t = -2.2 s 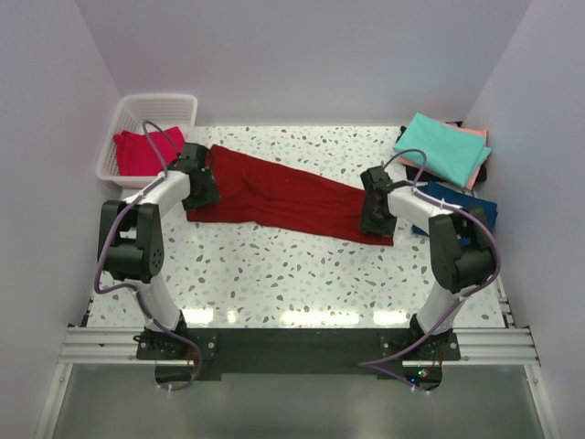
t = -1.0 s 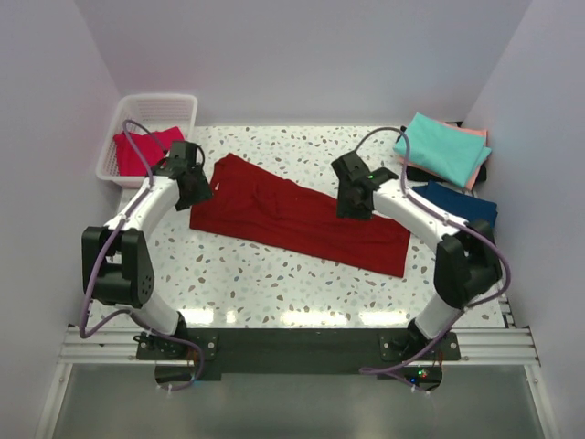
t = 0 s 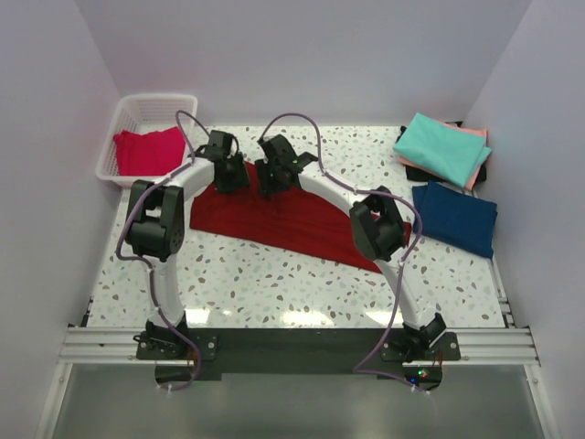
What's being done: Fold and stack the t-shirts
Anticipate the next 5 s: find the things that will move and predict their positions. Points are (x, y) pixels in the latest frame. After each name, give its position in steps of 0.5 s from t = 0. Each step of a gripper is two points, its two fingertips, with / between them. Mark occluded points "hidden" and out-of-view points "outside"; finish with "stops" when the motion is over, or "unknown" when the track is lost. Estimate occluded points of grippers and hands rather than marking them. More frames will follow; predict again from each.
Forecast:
dark red t-shirt: (292, 215) (292, 215) (293, 215) (293, 216) (293, 216) (294, 216) (296, 217) (303, 209) (311, 202) (314, 200) (306, 210)
robot's left gripper: (234, 190)/(248, 186) (230, 188)/(244, 184) (229, 187)/(244, 183) (229, 187)/(243, 183) (228, 186)/(243, 182) (231, 181)/(248, 178) (237, 201)/(255, 198) (244, 187)/(261, 184) (263, 160)/(279, 156) (275, 148)/(290, 143) (277, 139)/(291, 131)
robot's right gripper: (262, 192)/(271, 190) (263, 194)/(270, 192) (274, 193)/(274, 193) (285, 184)/(285, 184) (285, 189)/(292, 187) (325, 183)/(335, 182) (343, 205)/(353, 203) (351, 226)/(361, 224) (353, 234)/(363, 232) (342, 248)/(351, 245) (314, 269)/(322, 266)

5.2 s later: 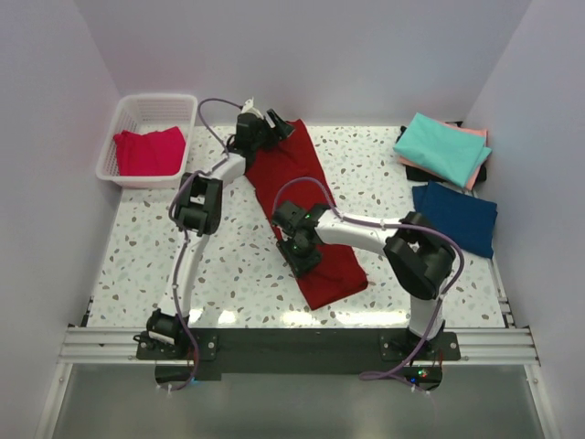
dark red t-shirt: (303, 213) (298, 215) (297, 214) (297, 213) (297, 213) (297, 213) (297, 213) (295, 215) (289, 219) stops
robot's left gripper: (280, 136)/(294, 128) (275, 136)/(291, 129) (246, 148)/(269, 143) (259, 244)/(283, 246) (281, 297)/(305, 301) (278, 309)/(300, 307) (294, 304)/(309, 302) (294, 308)/(294, 308) (276, 315)/(276, 315) stops
robot's right gripper: (297, 277)/(305, 273) (288, 277)/(296, 272) (328, 226)/(341, 224) (338, 242)/(351, 240) (345, 246)/(358, 245) (343, 250)/(355, 249) (343, 247)/(355, 246) (349, 267)/(361, 266) (334, 274)/(346, 272) (334, 301)/(344, 298) (328, 304)/(337, 302)

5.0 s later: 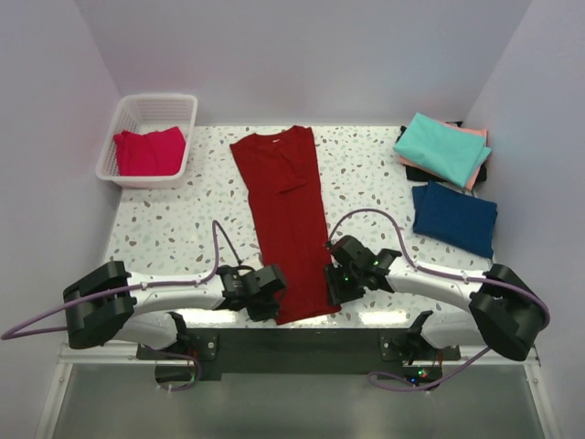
dark red t-shirt: (289, 220) (288, 224) (288, 225) (284, 212) (282, 198) (281, 189) (280, 185) stops
robot's left gripper: (276, 316)/(276, 316) (269, 319)/(269, 319) (267, 320)/(267, 320) (259, 300)/(259, 300) (256, 245)/(256, 245) (251, 209)/(251, 209) (245, 187)/(250, 185) (248, 170)/(256, 167) (254, 192)/(260, 191) (253, 211)/(259, 211) (251, 195)/(257, 195)
robot's right gripper: (328, 304)/(337, 302) (335, 306)/(335, 306) (334, 307)/(334, 307) (320, 273)/(320, 273) (321, 236)/(321, 236) (309, 200)/(309, 200) (305, 176)/(317, 175) (309, 179)/(321, 177) (302, 191)/(314, 189) (290, 202)/(301, 199) (284, 203)/(295, 200)

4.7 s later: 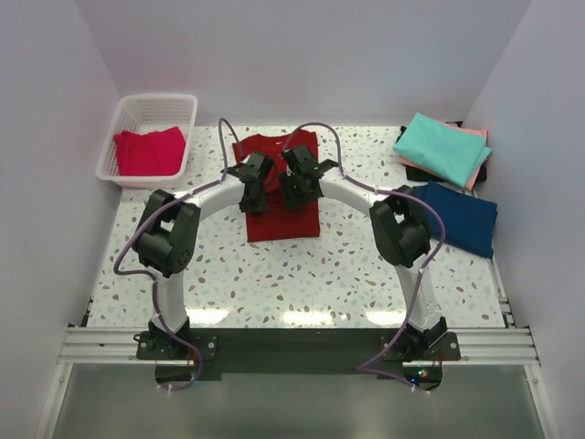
dark red t-shirt: (279, 184) (279, 184) (279, 184) (279, 184) (279, 184) (279, 184) (279, 185) (279, 187) (284, 204) (288, 212) (288, 202)
robot's left gripper: (253, 210)/(258, 210) (253, 186)/(259, 185) (251, 167)/(258, 166) (239, 211)/(248, 210) (250, 235)/(258, 233) (253, 232)/(260, 230) (248, 235)/(255, 233) (248, 239)/(249, 239) (241, 250)/(241, 250) (237, 250)/(237, 250) (240, 205)/(240, 205)
robot's right gripper: (288, 206)/(299, 203) (284, 198)/(294, 195) (299, 162)/(310, 160) (320, 197)/(334, 195) (310, 228)/(324, 226) (306, 230)/(317, 229) (307, 230)/(313, 230) (309, 233)/(309, 233) (308, 252)/(308, 252) (315, 254)/(315, 254) (319, 222)/(319, 222)

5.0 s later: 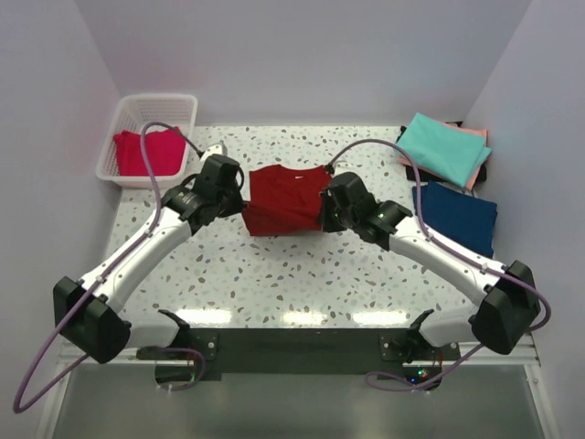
dark red t-shirt: (288, 200) (292, 198) (293, 189) (293, 189) (293, 189) (293, 192) (294, 194) stops
robot's left gripper: (240, 203)/(240, 203) (254, 169)/(254, 169) (253, 159)/(253, 159) (245, 163)/(251, 162) (253, 153)/(261, 151) (268, 206)/(274, 206) (260, 216)/(265, 217) (256, 219)/(261, 219) (235, 187)/(244, 186) (230, 188)/(238, 187) (228, 190)/(237, 189)
robot's right gripper: (320, 219)/(320, 219) (324, 190)/(324, 190) (317, 167)/(317, 167) (322, 161)/(328, 162) (317, 163)/(324, 164) (302, 198)/(310, 198) (306, 210)/(313, 210) (310, 217)/(316, 216) (335, 198)/(357, 199) (329, 203)/(350, 207) (316, 194)/(333, 201)

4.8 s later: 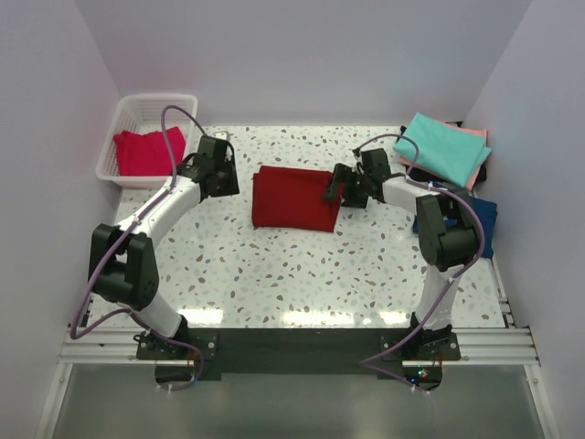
dark red t-shirt: (295, 198) (292, 198) (309, 201) (337, 202) (396, 204) (447, 207) (454, 211) (458, 213) stops
robot's left gripper: (229, 190)/(237, 189) (226, 190)/(235, 189) (226, 190)/(234, 189) (229, 192)/(237, 191) (235, 188)/(243, 187) (238, 189)/(245, 188) (238, 189)/(245, 188) (236, 194)/(249, 192) (229, 194)/(256, 190) (230, 189)/(258, 188) (232, 187)/(261, 189)
robot's right gripper: (322, 199)/(341, 205) (312, 192)/(323, 197) (320, 200)/(320, 200) (369, 194)/(369, 194) (446, 187)/(446, 187) (474, 202)/(474, 202) (488, 208)/(488, 208) (490, 220)/(498, 221) (460, 191)/(470, 193) (368, 192)/(384, 192) (334, 192)/(350, 191)

